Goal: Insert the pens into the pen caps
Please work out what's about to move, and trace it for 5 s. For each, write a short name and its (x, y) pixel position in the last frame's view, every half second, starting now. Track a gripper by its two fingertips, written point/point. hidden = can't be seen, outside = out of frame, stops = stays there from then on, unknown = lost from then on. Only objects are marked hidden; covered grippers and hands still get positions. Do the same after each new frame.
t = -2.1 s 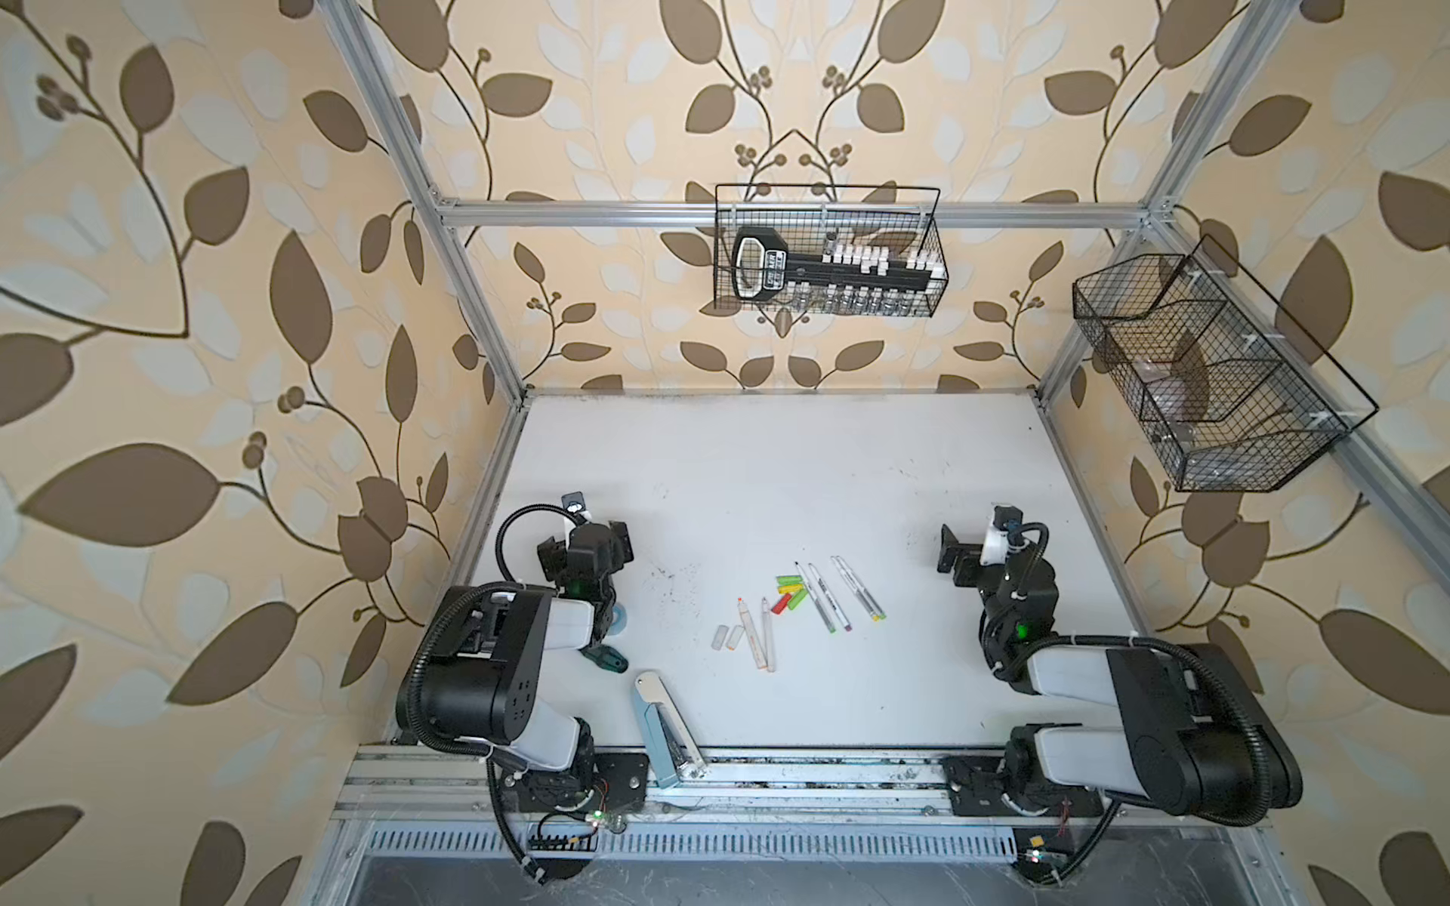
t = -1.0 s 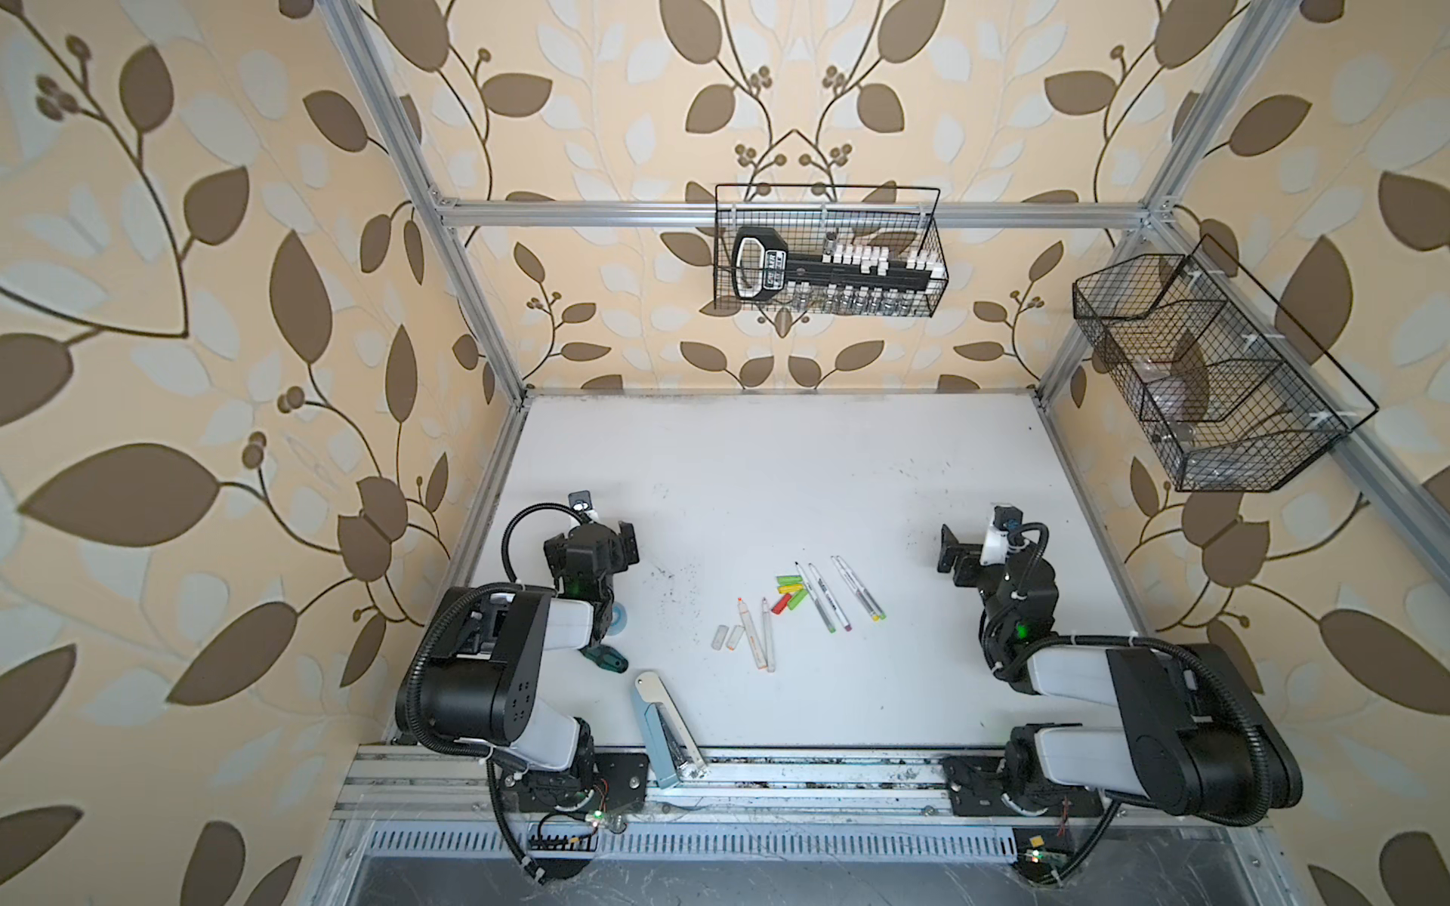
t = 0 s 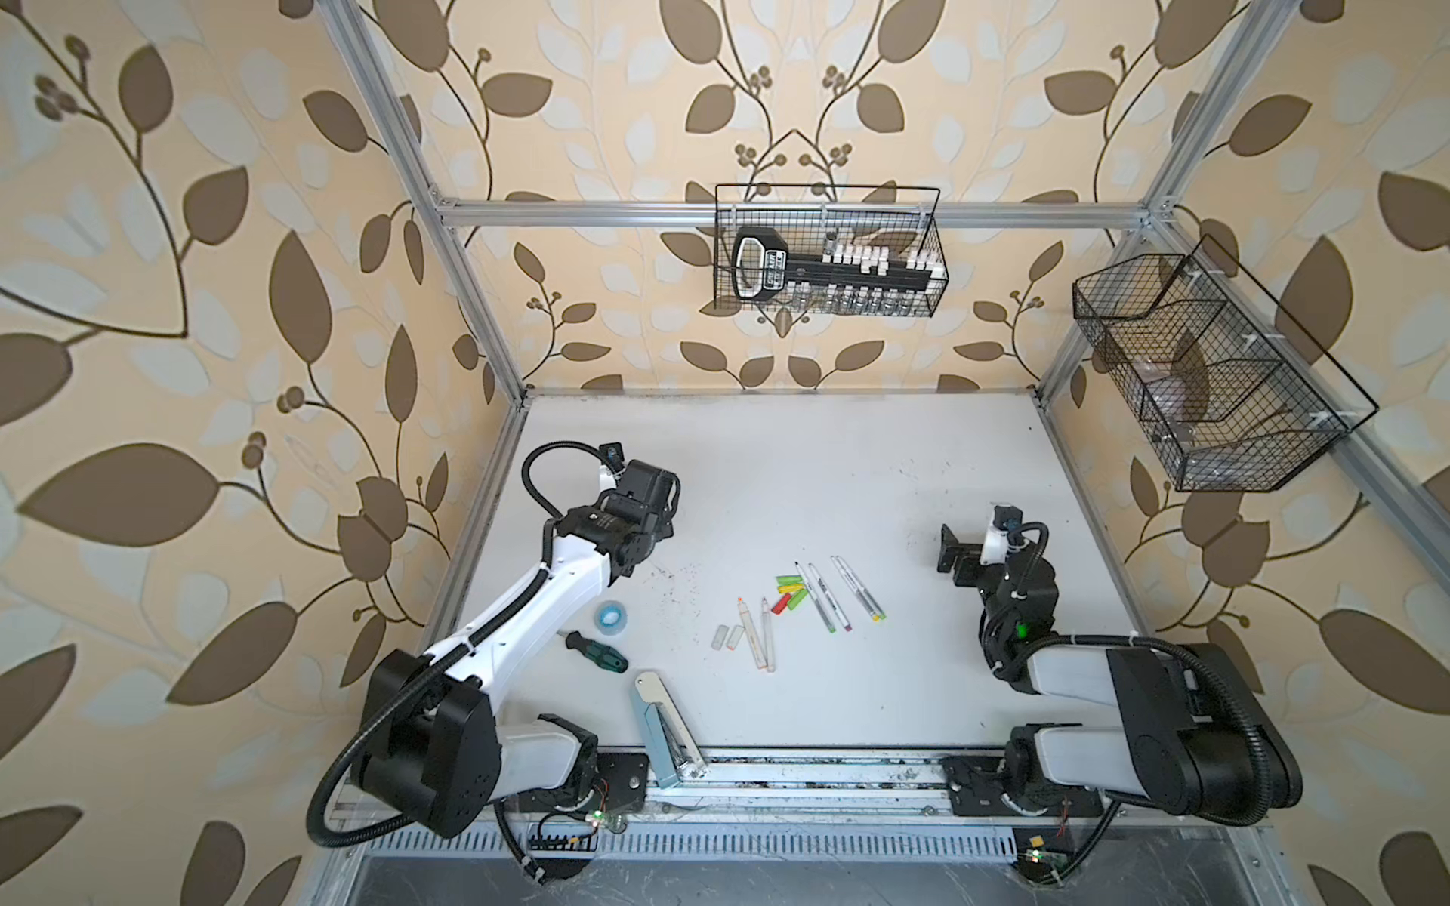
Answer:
pale orange highlighter pen: (750, 632) (750, 632) (750, 632) (750, 632) hidden hidden hidden hidden hidden (869, 604) (874, 606)
robot's left gripper: (586, 521)/(646, 510) (615, 571)/(677, 567) (629, 581)/(688, 581) (613, 580)/(674, 579) (583, 575)/(649, 571) (581, 575)/(647, 571) (581, 575)/(647, 571) (599, 576)/(662, 573) (672, 604)/(725, 595) (709, 620)/(760, 614) (723, 636)/(773, 632)
robot's right gripper: (945, 528)/(1001, 530) (937, 501)/(995, 502) (848, 539)/(906, 528) (747, 622)/(777, 604) (736, 646)/(759, 631) (746, 650)/(764, 638) (751, 644)/(759, 639) (747, 626)/(753, 623) (818, 620)/(823, 618) (867, 623)/(873, 621) (873, 623)/(879, 622)

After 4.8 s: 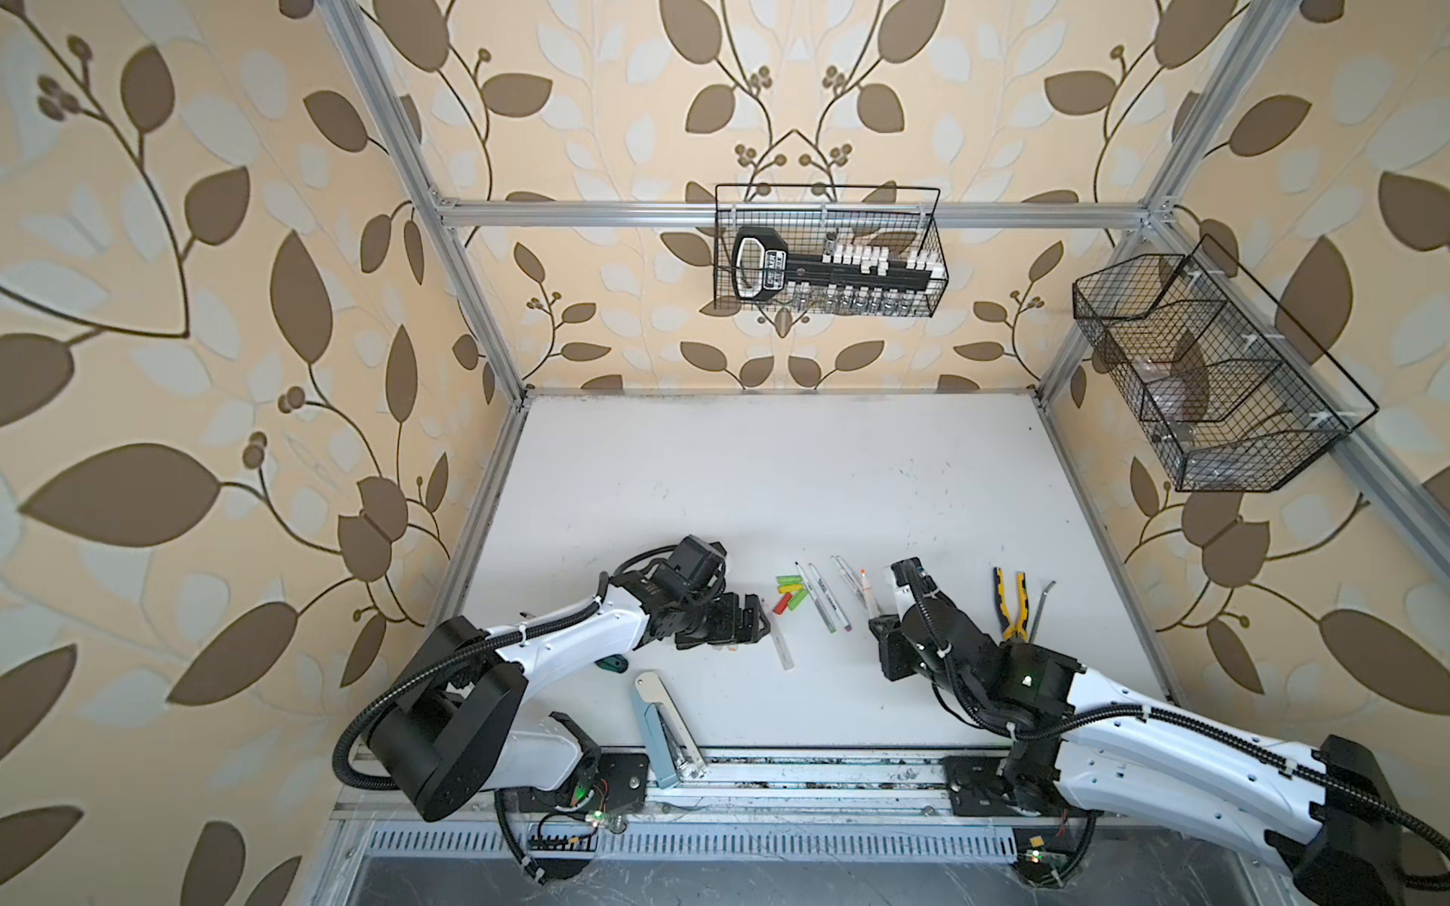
pale orange highlighter pen: (874, 607) (874, 605) (874, 605) (874, 605) (874, 605) (868, 607) (841, 623) (842, 615) (843, 614) (841, 617) (835, 623)
clear pen cap: (734, 636) (734, 636) (735, 639) (733, 651) (727, 668) (723, 666) (723, 666) (723, 666) (723, 666) hidden hidden
robot's left gripper: (718, 633)/(768, 628) (726, 630)/(776, 629) (725, 629)/(776, 629) (749, 632)/(799, 637) (748, 654)/(799, 666) (712, 639)/(770, 648) (674, 664)/(713, 665) (684, 655)/(723, 656) (687, 658)/(725, 659) (701, 668)/(730, 667) (709, 670)/(724, 668)
robot's right gripper: (872, 624)/(878, 623) (875, 622)/(880, 621) (874, 623)/(879, 621) (874, 622)/(879, 621) (874, 622)/(879, 620) (867, 624)/(872, 622) (843, 637)/(848, 634) (844, 630)/(848, 628) (845, 631)/(850, 628) (848, 635)/(852, 632) (842, 642)/(846, 639)

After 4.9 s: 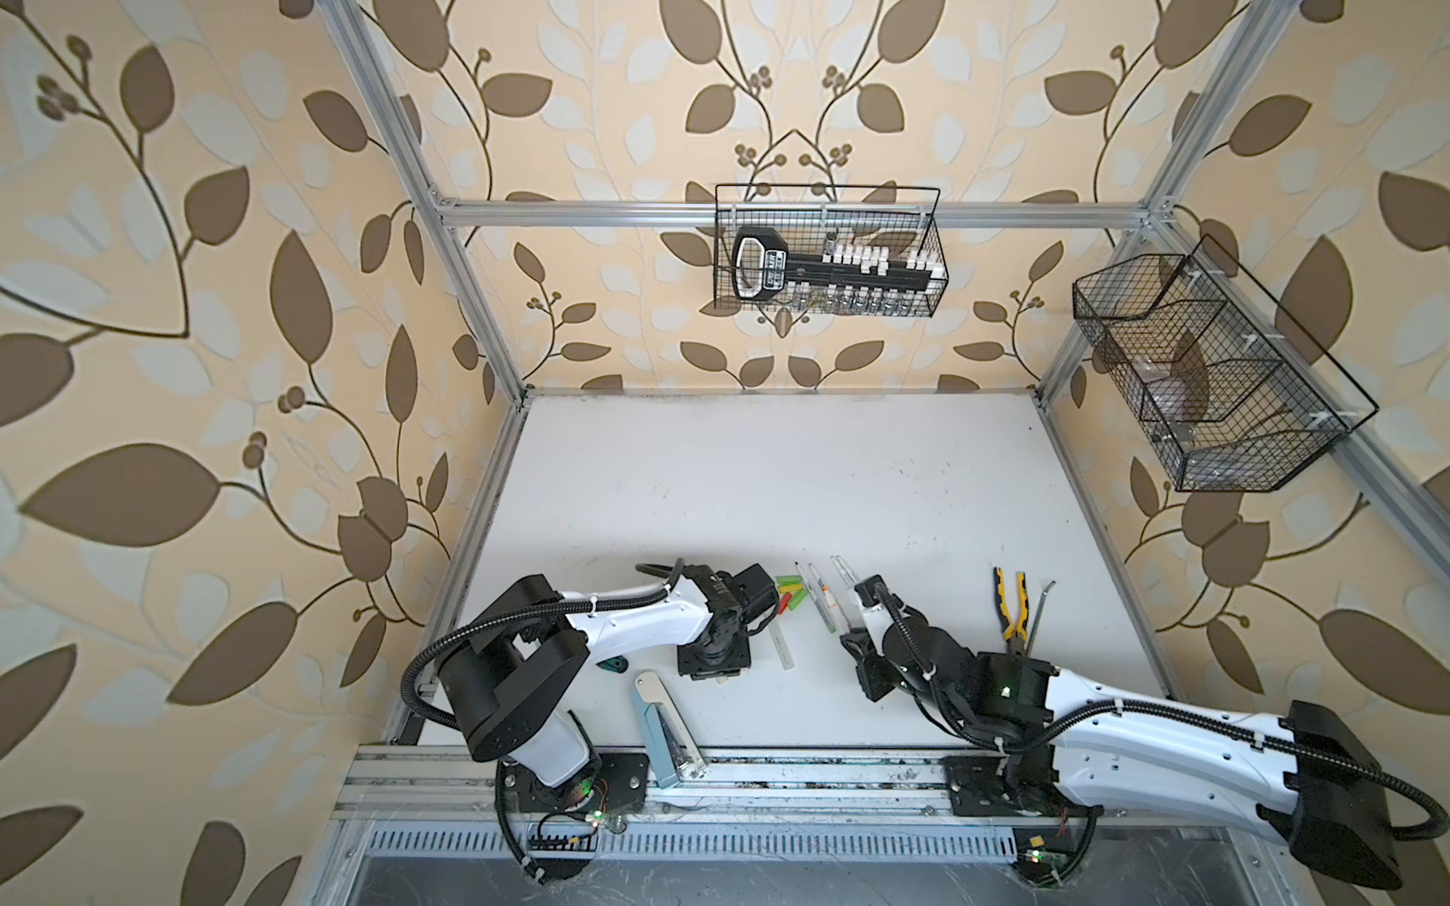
pale orange highlighter pen: (838, 621) (820, 634) (779, 648) (751, 652) (766, 649) (778, 646) (781, 644) (785, 638) stops
clear pen cap: hidden hidden hidden (745, 587) (751, 580) (757, 576) (766, 580) stops
robot's left gripper: (708, 670)/(725, 669) (712, 652)/(722, 651) (719, 588)/(726, 587) (740, 578)/(745, 579) (744, 573)/(747, 575) (753, 568)/(756, 571) (764, 571)/(765, 573) stops
robot's right gripper: (844, 639)/(848, 636) (828, 657)/(832, 653) (794, 664)/(798, 660) (751, 665)/(754, 661) (768, 664)/(771, 660) (783, 664)/(784, 660) (783, 666)/(784, 662) (789, 656)/(790, 652) stops

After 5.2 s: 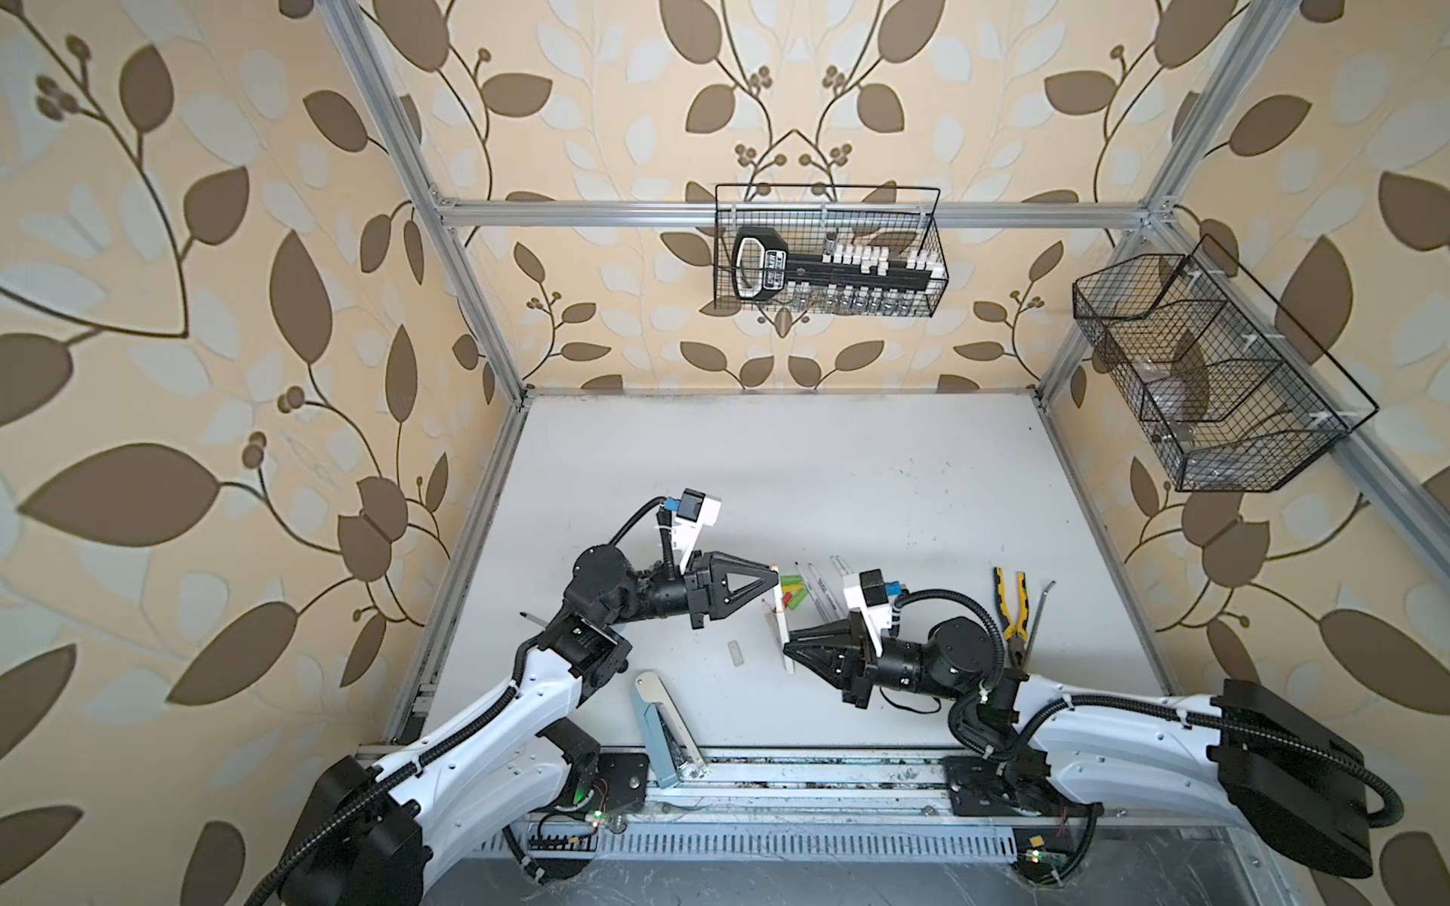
pale orange highlighter pen: (784, 627) (787, 626) (796, 633) (800, 641) (798, 644) (794, 659) (765, 716) stops
clear pen cap: (777, 582) (780, 581) (788, 591) (800, 602) (803, 607) (806, 624) (790, 697) (788, 720) hidden hidden hidden
robot's left gripper: (775, 572)/(775, 575) (777, 573)/(778, 576) (788, 582)/(789, 586) (802, 599)/(803, 604) (803, 589)/(805, 594) (802, 582)/(804, 587) (778, 608)/(780, 612) (676, 556)/(732, 573) (585, 579)/(650, 589) (572, 585)/(636, 595) (572, 586)/(637, 596)
robot's right gripper: (786, 647)/(786, 642) (793, 643)/(793, 639) (798, 650)/(798, 646) (801, 656)/(801, 652) (801, 642)/(801, 639) (800, 616)/(800, 612) (811, 587)/(814, 583) (781, 705)/(795, 679) (752, 737)/(766, 701) (764, 737)/(772, 711) (767, 730)/(770, 718)

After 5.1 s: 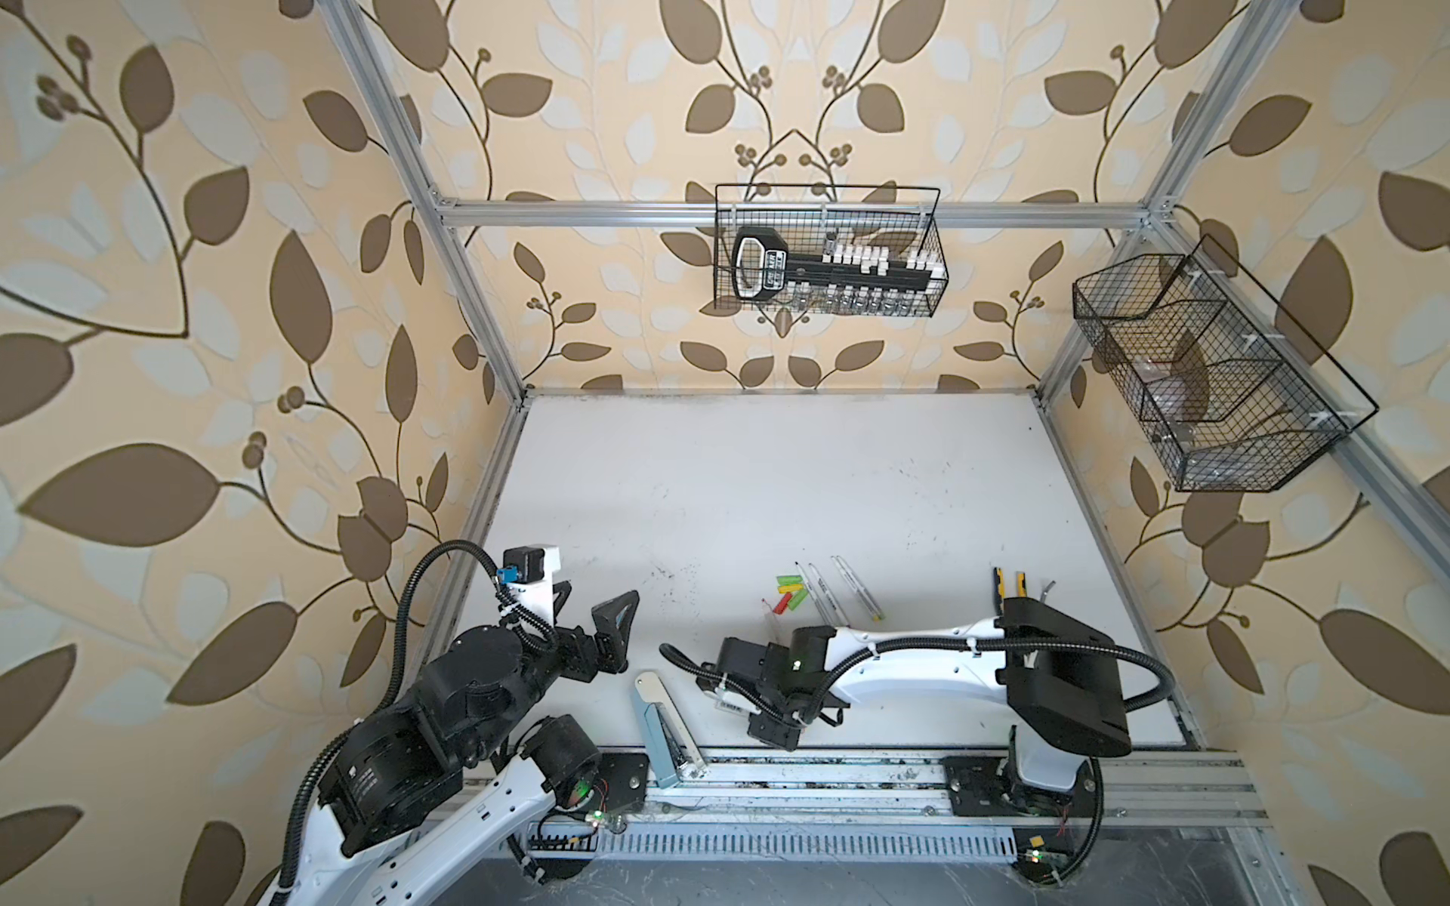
pale orange highlighter pen: (757, 718) (813, 580) (926, 537) stops
clear pen cap: hidden (736, 652) (736, 652) (736, 652) (736, 652) (736, 652) hidden hidden hidden hidden (734, 621)
robot's left gripper: (572, 586)/(637, 596) (575, 587)/(639, 597) (591, 587)/(654, 600) (604, 587)/(667, 602) (615, 587)/(676, 604) (616, 587)/(678, 604) (613, 586)/(675, 603) (609, 585)/(671, 599) (593, 584)/(655, 595) (593, 584)/(655, 595) (621, 584)/(680, 600)
robot's right gripper: (766, 725)/(769, 714) (819, 589)/(825, 585) (926, 547)/(934, 547) (920, 542)/(942, 539) (801, 574)/(839, 548) (750, 657)/(779, 633) (726, 663)/(754, 641) (729, 665)/(747, 650) (730, 666)/(743, 655) (733, 656)/(739, 650) (732, 608)/(737, 604)

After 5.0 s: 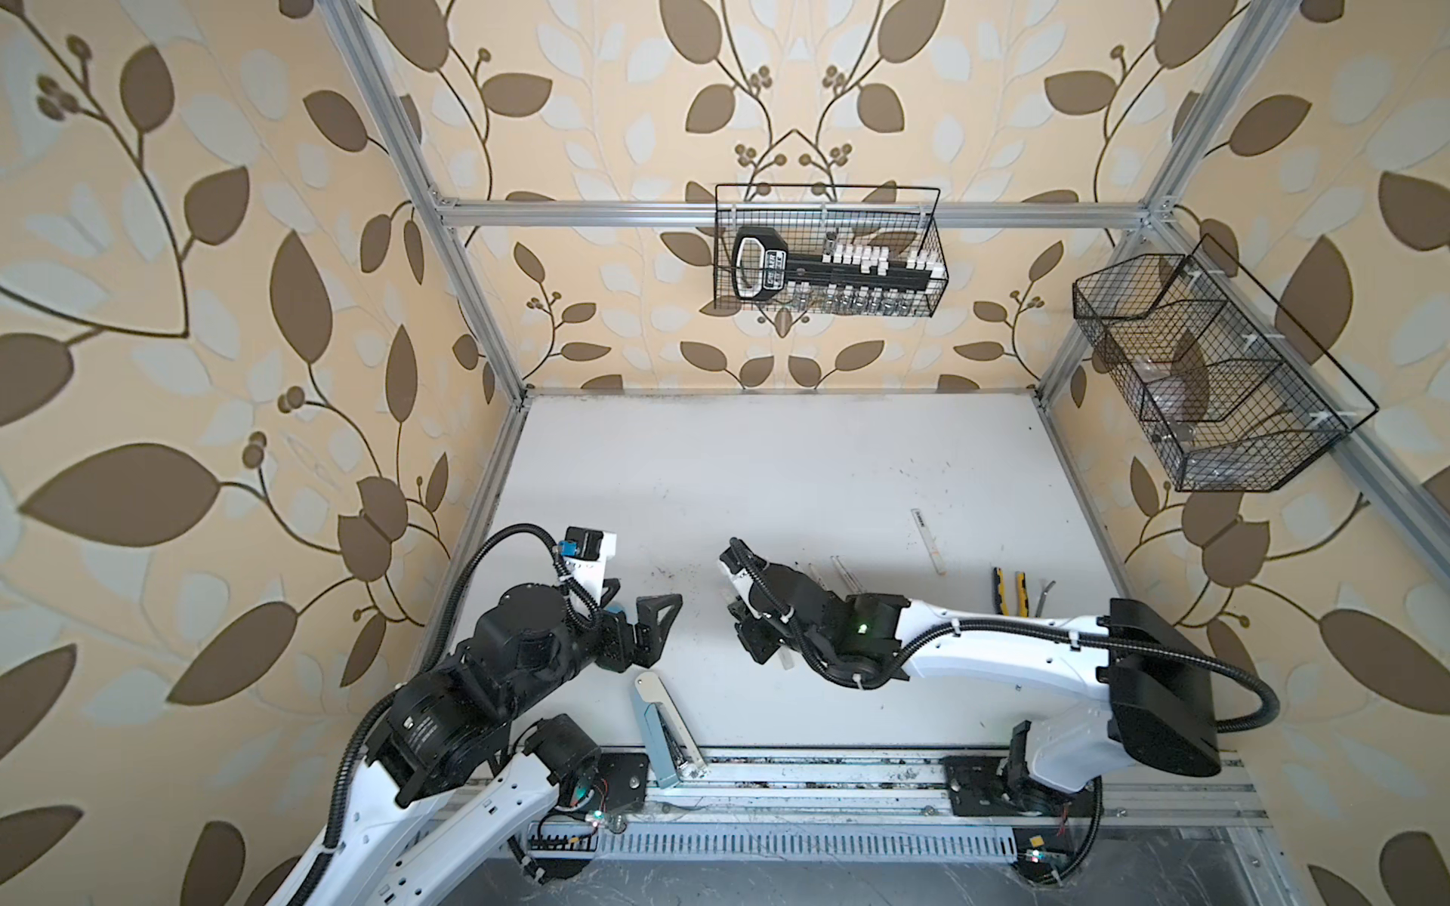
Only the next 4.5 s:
clear pen cap: (734, 621) (718, 605) (718, 596) (716, 593) (700, 582) (666, 571) (666, 571) (666, 571) (681, 573) (709, 580)
robot's left gripper: (621, 584)/(680, 600) (674, 585)/(712, 590) (706, 589)/(720, 591) (713, 589)/(716, 590) (688, 574)/(691, 574) (657, 564)/(660, 564) (658, 564)/(661, 564) (657, 564)/(660, 564) (670, 567)/(673, 567) (697, 573)/(699, 574)
robot's right gripper: (732, 608)/(737, 604) (724, 614)/(729, 609) (722, 605)/(727, 599) (721, 605)/(728, 598) (735, 618)/(764, 592) (772, 664)/(799, 646) (770, 644)/(783, 637) (763, 645)/(769, 641) (760, 647)/(764, 642) (753, 639)/(757, 634)

